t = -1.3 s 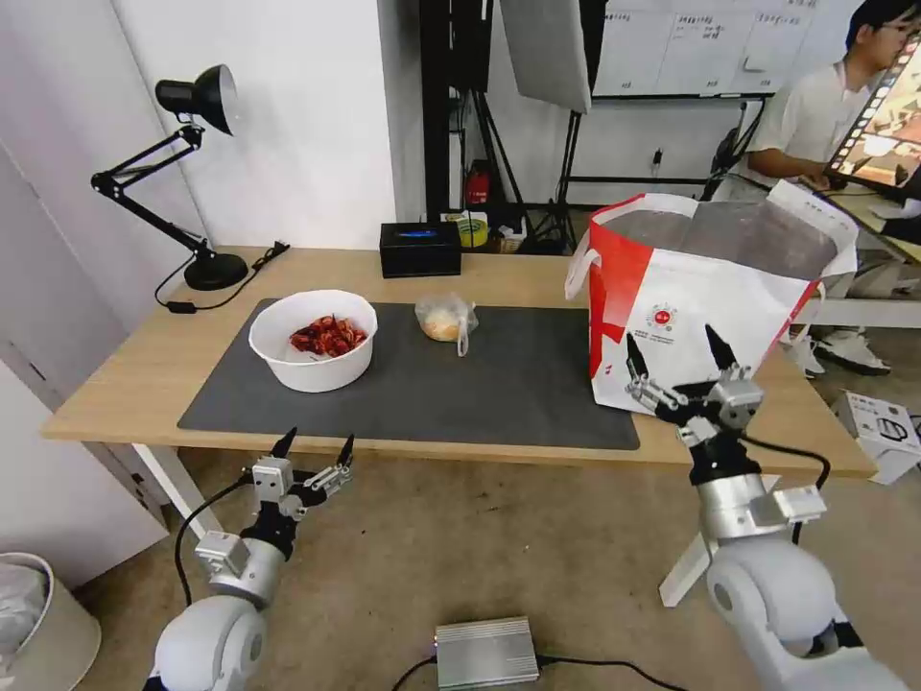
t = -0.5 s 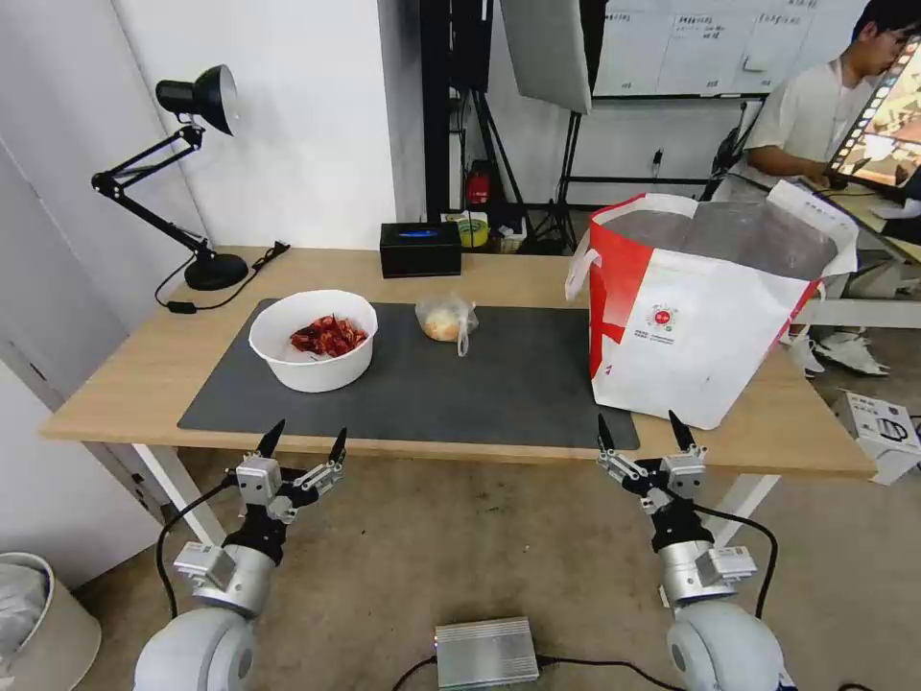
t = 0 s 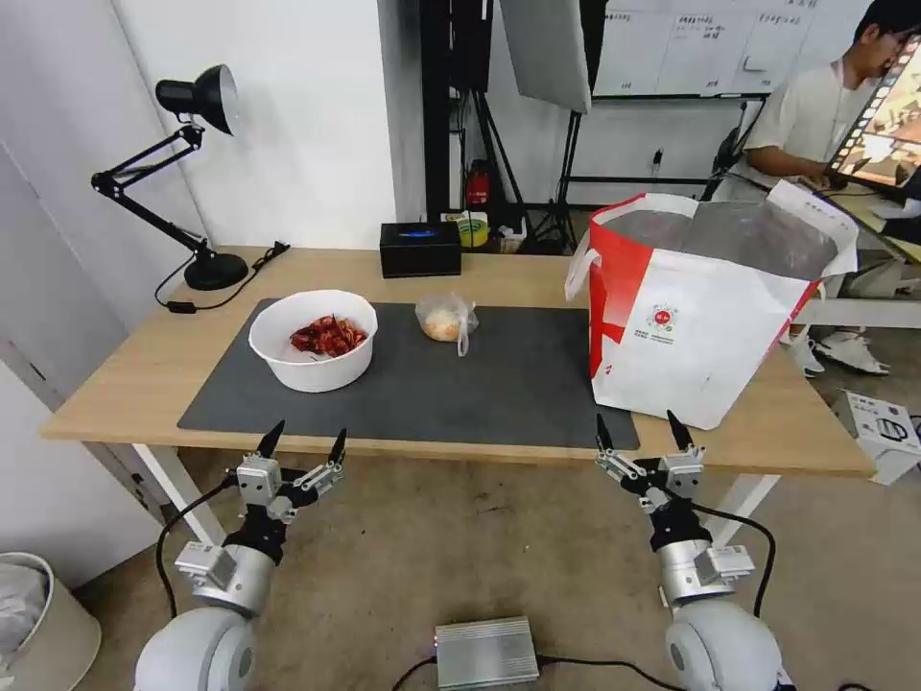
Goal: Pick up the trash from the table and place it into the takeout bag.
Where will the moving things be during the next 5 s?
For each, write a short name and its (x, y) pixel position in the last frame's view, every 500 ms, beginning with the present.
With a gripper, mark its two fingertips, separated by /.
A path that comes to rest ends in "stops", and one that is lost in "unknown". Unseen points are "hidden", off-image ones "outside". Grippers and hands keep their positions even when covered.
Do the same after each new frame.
robot's left gripper: (281, 425)/(345, 432) (286, 425)/(350, 433) (289, 432)/(353, 440) (287, 438)/(350, 445) (284, 436)/(347, 443) (283, 438)/(347, 445) (290, 441)/(353, 448) (295, 440)/(357, 447) stops
robot's right gripper: (666, 415)/(599, 419) (653, 387)/(587, 391) (603, 329)/(543, 333) (585, 285)/(529, 288) (546, 244)/(493, 247) (499, 244)/(449, 247) (490, 265)/(442, 271) (476, 288)/(430, 293) (481, 308)/(436, 313) (477, 316)/(436, 320) (463, 319)/(446, 321)

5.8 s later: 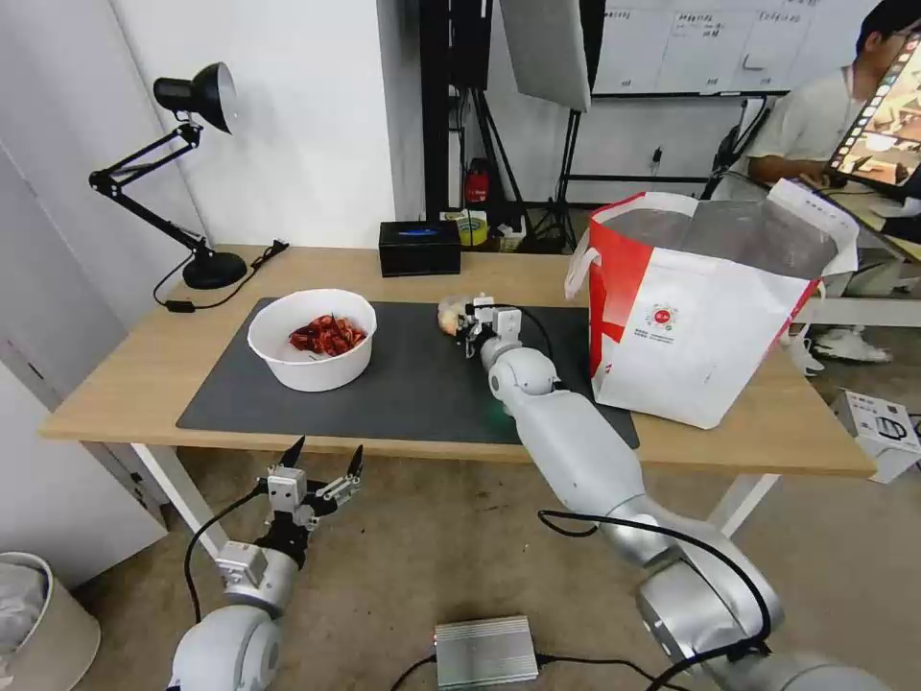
bun in clear plastic bag: (463, 317) (486, 288) (517, 240) (633, 200) (749, 159) (842, 127) hidden hidden hidden hidden hidden
robot's left gripper: (302, 441)/(362, 448) (299, 442)/(360, 448) (296, 441)/(357, 448) (289, 438)/(351, 446) (289, 437)/(350, 446) (280, 431)/(341, 440) stops
robot's right gripper: (462, 315)/(462, 315) (482, 292)/(481, 292) (518, 244)/(517, 244) (602, 175)/(602, 176) (732, 117)/(731, 117) (846, 139)/(846, 139) (835, 182)/(827, 180) (856, 209)/(802, 198) (868, 233)/(794, 209) (835, 189)/(766, 174) (751, 231)/(679, 241)

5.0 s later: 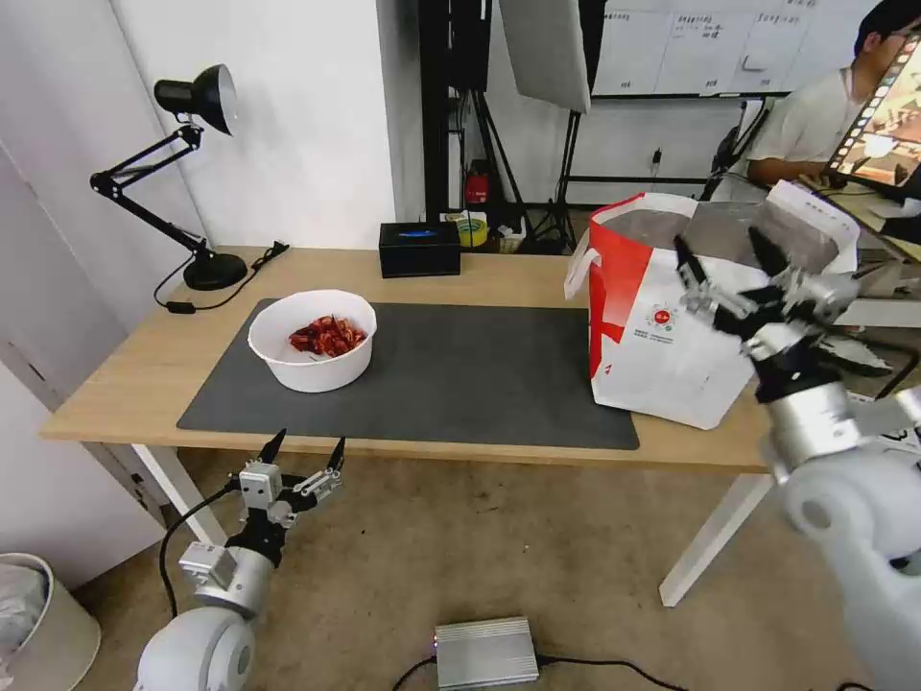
robot's left gripper: (283, 433)/(344, 440) (280, 436)/(341, 442) (281, 436)/(344, 442) (278, 434)/(340, 439) (276, 430)/(339, 435) (274, 426)/(337, 431) (262, 392)/(325, 397) (226, 330)/(289, 339) (220, 304)/(279, 314) (236, 296)/(291, 307) (241, 304)/(294, 316)
robot's right gripper: (751, 231)/(679, 241) (710, 315)/(639, 324) (686, 384)/(615, 392) (652, 419)/(585, 425) (646, 430)/(579, 437) stops

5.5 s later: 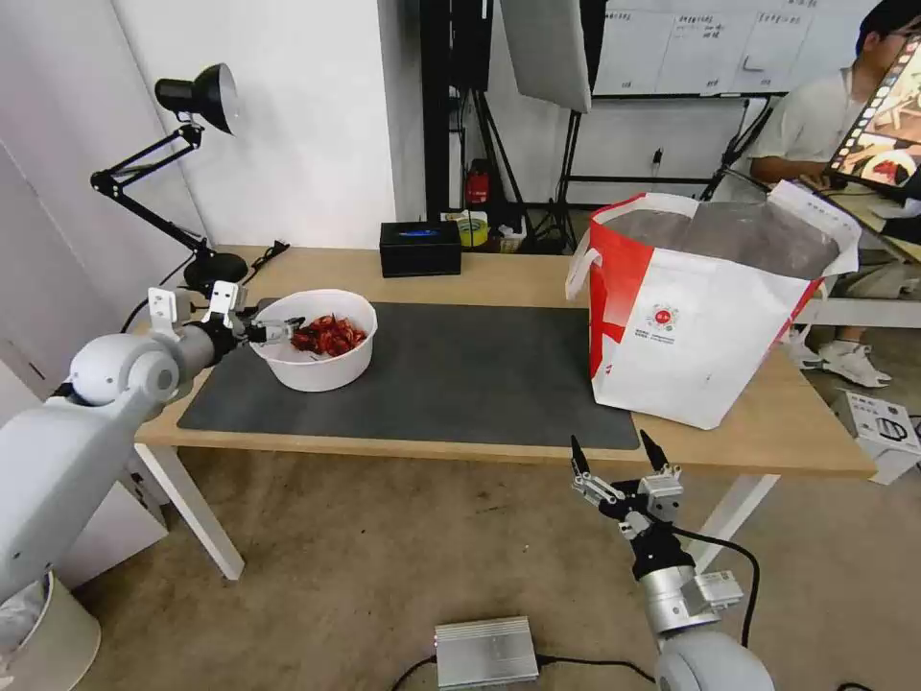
white bowl with red crayfish shells: (314, 340) (314, 340) (314, 340) (318, 341) (324, 348) (328, 350) (336, 352) (354, 347) (399, 322) (469, 281) (540, 243)
robot's left gripper: (254, 307)/(304, 317) (247, 313)/(296, 320) (253, 321)/(301, 328) (269, 329)/(297, 333) (286, 331)/(289, 332) (288, 331)/(288, 331) (293, 320)/(293, 320) (307, 311)/(307, 311) (345, 280)/(346, 280) (412, 246)/(412, 246) (488, 199)/(488, 199)

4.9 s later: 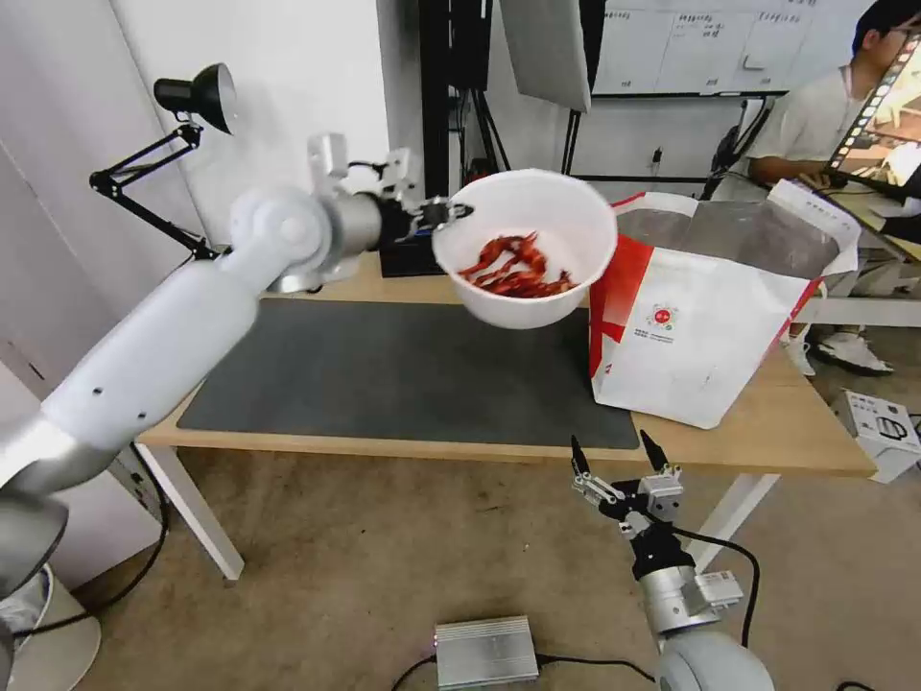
white bowl with red crayfish shells: (525, 248) (600, 225) (649, 204) (684, 196) (724, 180) (733, 175) (717, 172) (715, 186) (714, 197) (707, 209) (694, 222)
robot's left gripper: (472, 207)/(472, 207) (545, 178)/(546, 178) (584, 159)/(585, 159) (623, 143)/(623, 143) (667, 126)/(668, 126) (665, 130)/(665, 130) (647, 121)/(647, 121) (643, 149)/(643, 149) (643, 145)/(649, 145) (639, 162)/(667, 161) (626, 165)/(692, 165)

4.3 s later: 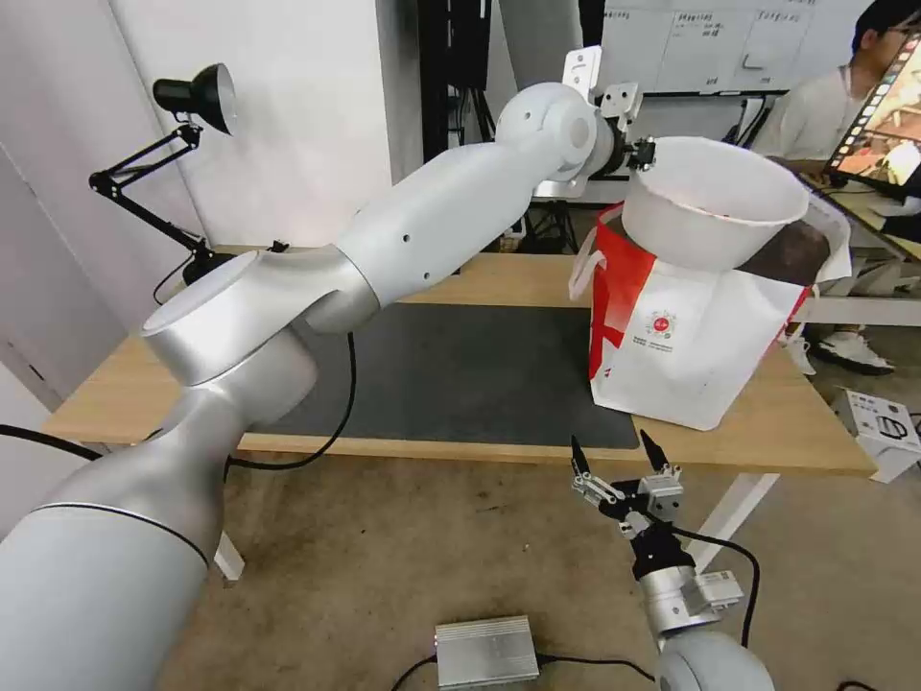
white bowl with red crayfish shells: (712, 203) (698, 217) (696, 222) hidden hidden hidden hidden hidden hidden hidden hidden
robot's left gripper: (644, 157)/(656, 156) (630, 164)/(679, 164) (633, 165)/(705, 165) (639, 169)/(713, 169) (628, 180)/(698, 180) (542, 173)/(600, 179) (488, 208)/(542, 219) (441, 231)/(495, 246) (356, 286)/(411, 298) (331, 328)/(388, 337) (282, 370)/(345, 378)

